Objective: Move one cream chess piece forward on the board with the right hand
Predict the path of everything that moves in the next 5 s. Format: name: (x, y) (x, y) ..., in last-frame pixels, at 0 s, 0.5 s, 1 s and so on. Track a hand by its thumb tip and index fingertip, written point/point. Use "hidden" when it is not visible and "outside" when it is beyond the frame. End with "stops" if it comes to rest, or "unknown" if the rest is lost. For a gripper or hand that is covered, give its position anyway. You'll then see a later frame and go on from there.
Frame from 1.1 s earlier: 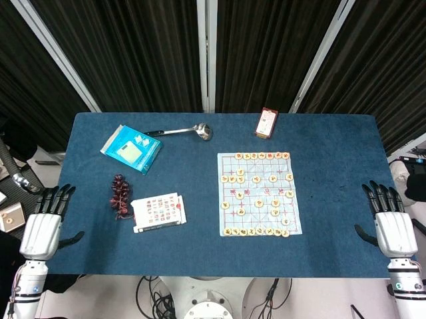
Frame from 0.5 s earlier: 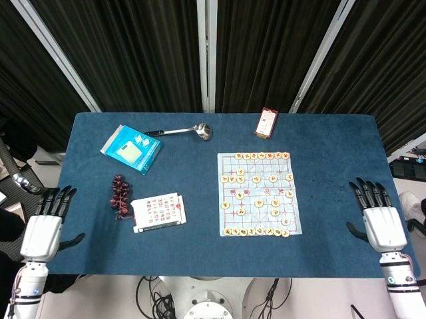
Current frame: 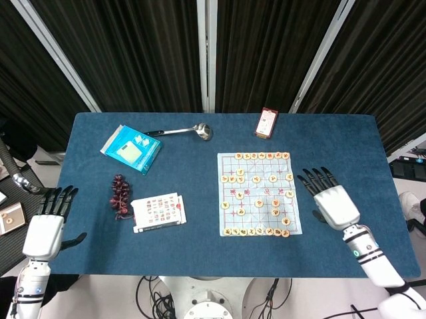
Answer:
cream chess piece: (275, 212) (275, 212) (275, 212) (275, 212) (275, 212) (275, 212) (275, 212) (275, 212) (275, 212) (278, 208) (279, 196)
left robot hand: (86, 233)/(77, 189) (82, 236)/(73, 191) (80, 237)/(69, 192) (78, 237)/(67, 193) (77, 238)/(65, 193) stops
right robot hand: (313, 211)/(298, 176) (292, 213)/(273, 185) (286, 216)/(271, 193) (281, 217)/(270, 199) (278, 217)/(270, 205) (279, 217)/(272, 205) (279, 217)/(272, 207) (278, 216)/(272, 207) (278, 217)/(272, 207) (280, 213)/(275, 204) (281, 200)/(276, 191)

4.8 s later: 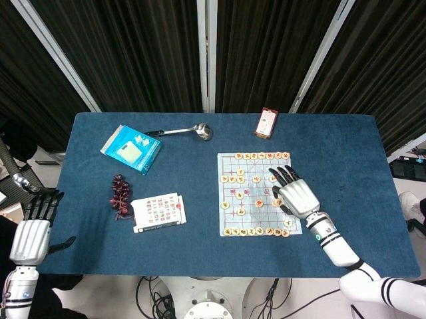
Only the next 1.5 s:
cream chess piece: (280, 202) (279, 186) (276, 178) (273, 176)
right robot hand: (281, 206)/(276, 197) (280, 191)/(276, 182) (277, 183)/(273, 174) (275, 181)/(269, 169)

